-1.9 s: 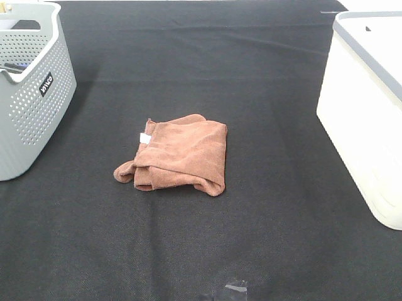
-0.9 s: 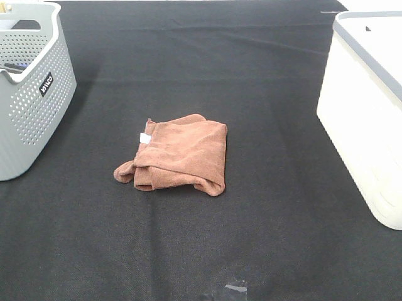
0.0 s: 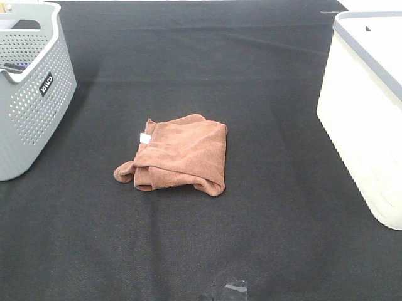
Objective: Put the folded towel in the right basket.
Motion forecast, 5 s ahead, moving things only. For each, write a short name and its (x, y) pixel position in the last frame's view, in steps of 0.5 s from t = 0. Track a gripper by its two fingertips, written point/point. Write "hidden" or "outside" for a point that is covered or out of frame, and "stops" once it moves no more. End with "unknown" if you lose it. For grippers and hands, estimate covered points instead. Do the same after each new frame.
black robot gripper: outside outside outside outside outside outside outside outside (241, 82)/(296, 103) (227, 103)/(277, 126) (214, 124)/(257, 148)

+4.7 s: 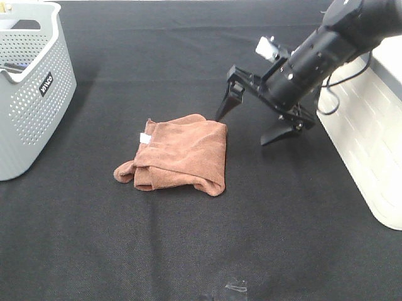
folded brown towel: (178, 155) (178, 155) (178, 155) (174, 156) (161, 161) (181, 138) (255, 32) (314, 25) (366, 55) hidden (401, 80)
black robot gripper: (217, 120)/(262, 144) (211, 127)/(253, 151) (205, 134)/(243, 159) (166, 137)/(200, 158) (165, 150)/(176, 148) (174, 115)/(182, 114) outside outside outside outside outside

